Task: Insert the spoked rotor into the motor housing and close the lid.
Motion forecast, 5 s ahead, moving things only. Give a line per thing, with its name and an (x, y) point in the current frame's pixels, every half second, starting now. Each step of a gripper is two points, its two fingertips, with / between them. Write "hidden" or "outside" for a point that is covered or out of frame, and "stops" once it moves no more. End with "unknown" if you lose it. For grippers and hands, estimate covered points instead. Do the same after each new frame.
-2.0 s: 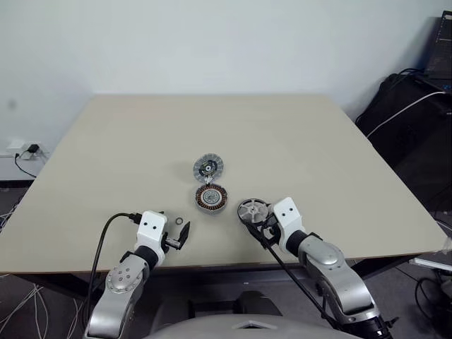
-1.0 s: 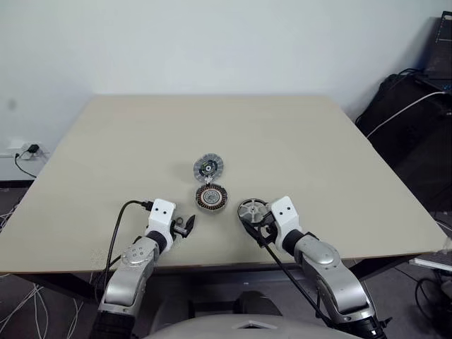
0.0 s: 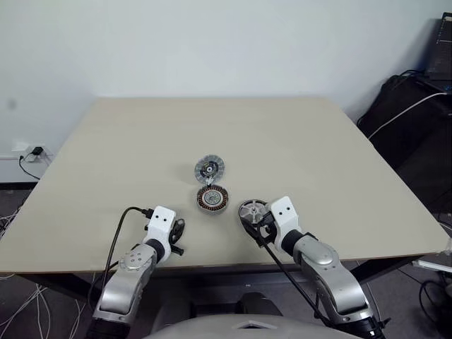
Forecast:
small metal ring: (180, 222) (196, 187) (211, 193) (217, 195) hidden (215, 195) (215, 195) hidden hidden hidden hidden
left gripper: (177, 221)/(184, 223) (192, 186)/(198, 190) (208, 190)/(213, 194) (215, 193)/(221, 196) (215, 184)/(230, 191) (189, 208)/(194, 208) (186, 217)/(190, 217) (187, 217)/(191, 217) stops
right gripper: (240, 218)/(266, 204) (239, 217)/(265, 204) (239, 217)/(266, 204) (239, 216)/(266, 203) (238, 215)/(266, 203) (230, 200)/(234, 196) (213, 194)/(218, 189) (209, 191)/(213, 188) (206, 191)/(210, 187) (207, 194)/(211, 191) (203, 192)/(208, 188)

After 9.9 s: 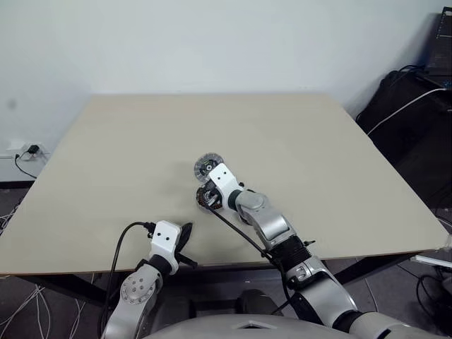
right gripper: (206, 191)/(210, 187) (205, 189)/(209, 185) (209, 192)/(213, 187) (211, 193)/(215, 189) (206, 192)/(210, 187) (207, 194)/(210, 190) (210, 197)/(213, 192) (208, 199)/(211, 193) stops

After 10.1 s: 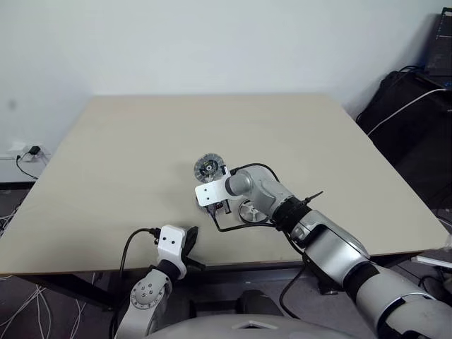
right gripper: (208, 205)/(204, 191) (207, 201)/(204, 187) (206, 203)/(207, 187) (206, 203)/(213, 185) (205, 205)/(212, 186) (203, 206)/(212, 186) (202, 207)/(211, 186) (205, 210)/(212, 186) (207, 210)/(215, 184) (201, 208)/(212, 186) (212, 211)/(222, 188)

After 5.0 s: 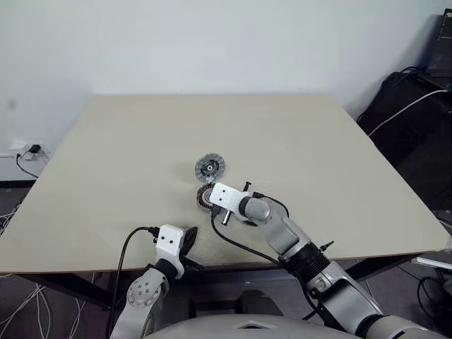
right gripper: (212, 211)/(222, 188) (211, 206)/(220, 185) (211, 203)/(217, 184) (210, 200)/(215, 183) (210, 200)/(215, 183) (211, 200)/(216, 185) (213, 198)/(217, 188) (213, 198)/(217, 190) (213, 197)/(217, 190) stops

